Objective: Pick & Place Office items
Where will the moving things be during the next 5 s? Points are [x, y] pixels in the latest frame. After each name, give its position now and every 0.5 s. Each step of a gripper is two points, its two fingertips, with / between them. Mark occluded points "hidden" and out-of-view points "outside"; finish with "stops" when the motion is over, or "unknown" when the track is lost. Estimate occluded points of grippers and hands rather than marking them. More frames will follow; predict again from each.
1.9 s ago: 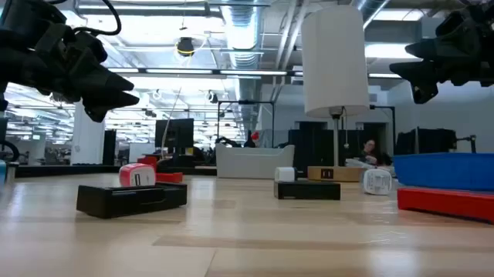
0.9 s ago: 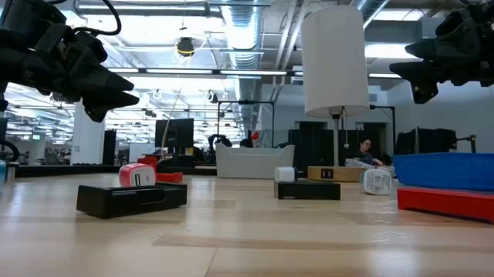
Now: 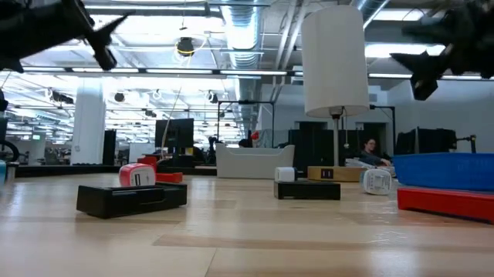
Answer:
robot's left gripper: [138, 10]/outside outside outside outside outside outside outside outside outside outside outside
robot's right gripper: [403, 26]/[391, 49] outside outside outside outside outside outside outside outside outside outside

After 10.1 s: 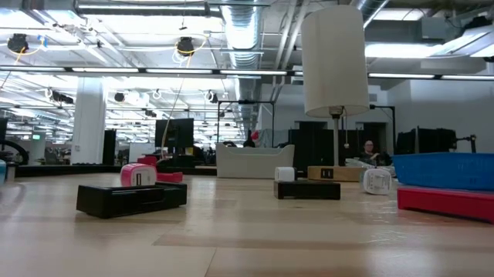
red stapler: hidden [223, 5] [257, 55] [249, 109] [238, 140] [228, 145] hidden hidden hidden hidden hidden
robot's left gripper: outside [221, 3]/outside [255, 54]/[261, 47] [248, 105]/[255, 103] [235, 135]/[243, 134] [225, 142]/[233, 142] [223, 147]/[236, 146] [237, 122]/[247, 120] [158, 82]/[166, 82] [119, 86]/[116, 81] [151, 118]/[129, 120]

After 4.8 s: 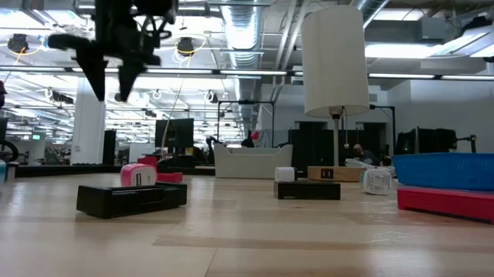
red stapler: [147, 165] [147, 165] [147, 165] [146, 165] [143, 165] [139, 166] [141, 164] [179, 137] [233, 99] [256, 106] [255, 128]
robot's left gripper: [125, 103]/[104, 102] [161, 138]/[142, 140] [156, 146]/[139, 147] [162, 155]/[145, 157] [161, 150]/[144, 152] [148, 165]/[129, 168] [144, 166]/[135, 169] [186, 144]/[183, 146] [238, 81]/[246, 76] [248, 110]/[256, 107] [254, 126]/[262, 124]

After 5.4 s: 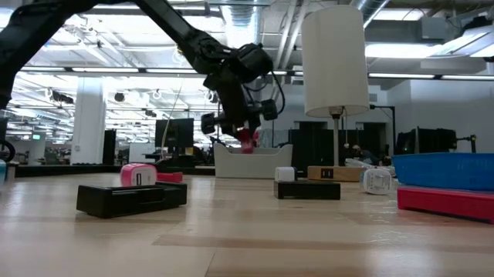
red stapler: [246, 142] [244, 144] [243, 147] [244, 158] stops
white and blue USB charger: [1, 173] [1, 173] [1, 173] [1, 173] [1, 173] [1, 173] [1, 173] [2, 174] [8, 175] [27, 166] [63, 144]
robot's left gripper: [242, 138]/[250, 136] [239, 141]/[250, 139] [237, 137]/[249, 134] [233, 123]/[247, 119] [208, 70]/[212, 61] [58, 60]/[44, 34] outside [6, 142]/outside [31, 164]/outside [24, 170]/outside [86, 141]/[60, 137]

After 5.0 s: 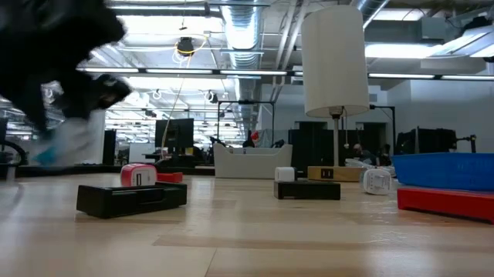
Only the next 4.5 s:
white and blue USB charger: [63, 144] [180, 117] [271, 103] [258, 143] [252, 150] [246, 153] hidden hidden hidden hidden
robot's left gripper: [86, 141]/[60, 137] [248, 57]/[253, 48] [268, 109]/[274, 105] [257, 142]/[263, 140] [245, 149]/[251, 148] [243, 149]/[251, 148] [248, 117]/[254, 113] [249, 77]/[247, 69] [284, 136]/[292, 136] [281, 158]/[293, 159]

